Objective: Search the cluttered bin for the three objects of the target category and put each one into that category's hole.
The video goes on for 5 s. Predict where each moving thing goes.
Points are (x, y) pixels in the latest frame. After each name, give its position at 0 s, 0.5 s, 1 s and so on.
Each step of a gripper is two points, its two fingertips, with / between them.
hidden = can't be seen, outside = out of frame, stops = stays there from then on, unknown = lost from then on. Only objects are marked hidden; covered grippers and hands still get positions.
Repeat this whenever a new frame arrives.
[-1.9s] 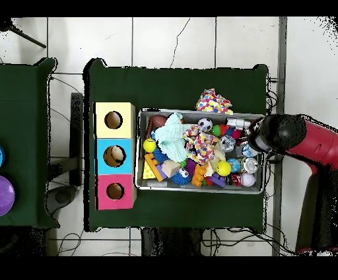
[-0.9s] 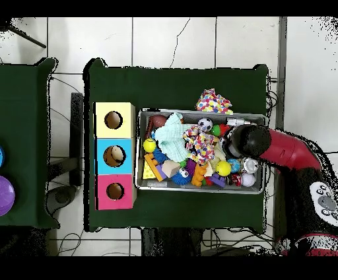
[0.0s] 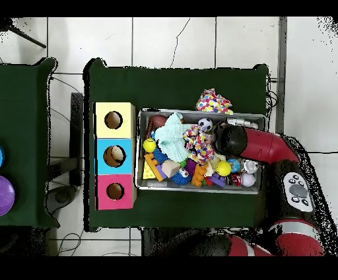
red and green toy strawberry: (220, 130) hidden hidden (220, 130) (220, 130) (220, 130) hidden (223, 129) (225, 131) (231, 134) (233, 136)
gripper: (224, 127)/(233, 133) (222, 127)/(229, 133) (220, 131)/(227, 138) (221, 132)/(228, 139) (223, 126)/(230, 133) (225, 124)/(232, 130) (227, 123)/(233, 128) (232, 127)/(232, 127) (232, 131)/(233, 131) (240, 137)/(240, 137) (242, 138)/(242, 138)

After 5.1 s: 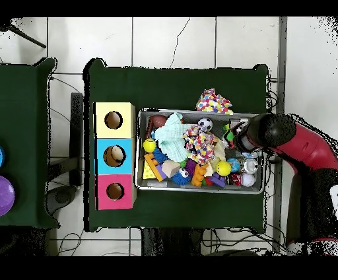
red and green toy strawberry: (233, 136) (225, 145) (221, 150) hidden (221, 150) stops
crumpled polka-dot wrapper: (200, 145) (200, 145) (200, 145) (200, 145) (200, 145) (200, 145) (200, 145) (200, 145) (199, 145) (195, 145) (193, 144)
gripper: (241, 139)/(241, 140) (232, 147)/(232, 148) (230, 149)/(239, 155) (233, 146)/(241, 152) (232, 150)/(240, 158) (224, 145)/(231, 154) (211, 133)/(217, 143) (197, 132)/(203, 141) (187, 133)/(193, 142) (184, 138)/(190, 145) (183, 138)/(188, 143)

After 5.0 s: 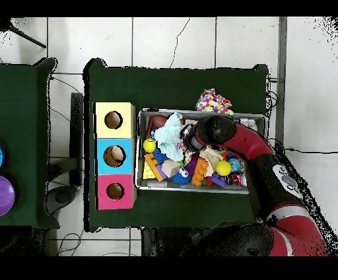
mint green cloth: (172, 137) (170, 137) (178, 138) (193, 139) (209, 141) (220, 145) (229, 148) (242, 152) (248, 151) (242, 145) (236, 142)
crumpled polka-dot wrapper: (193, 144) (190, 145) (204, 150) (231, 151) (253, 157) (269, 164) (284, 171) (298, 175) (296, 173) (274, 166) (258, 161)
gripper: (183, 138)/(188, 143) (184, 139)/(184, 139) (199, 141)/(199, 141) (224, 140)/(224, 140) (248, 143)/(248, 143) (263, 152)/(263, 152) (274, 157)/(274, 157) (297, 161)/(297, 161) (293, 157)/(293, 157) (264, 150)/(264, 150) (251, 145)/(251, 145)

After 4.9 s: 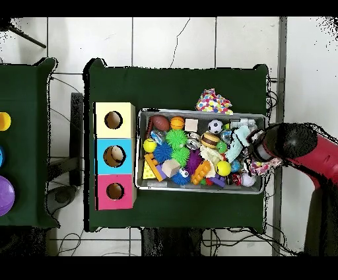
mint green cloth: (238, 143) (232, 141) (228, 138) (229, 137) (233, 138) stops
crumpled polka-dot wrapper: (262, 162) (249, 159) (237, 154) (245, 159) (248, 163) (248, 164) (251, 163) (252, 163) (252, 163) (249, 162) (249, 159)
gripper: (256, 147)/(256, 147) (244, 143)/(244, 143) (231, 138)/(231, 138) (237, 143)/(237, 143) (241, 147)/(249, 154) (240, 152)/(248, 160) (244, 153)/(251, 163) (242, 143)/(248, 153) (241, 130)/(248, 138) (228, 132)/(236, 140) (221, 146)/(228, 154)

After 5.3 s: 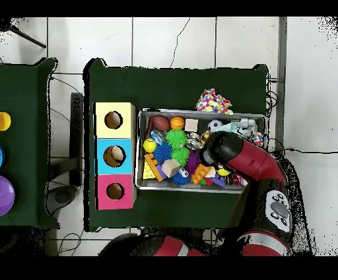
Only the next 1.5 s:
gripper: (214, 152)/(220, 161) (212, 159)/(216, 169) (210, 165)/(215, 175) (209, 165)/(214, 175)

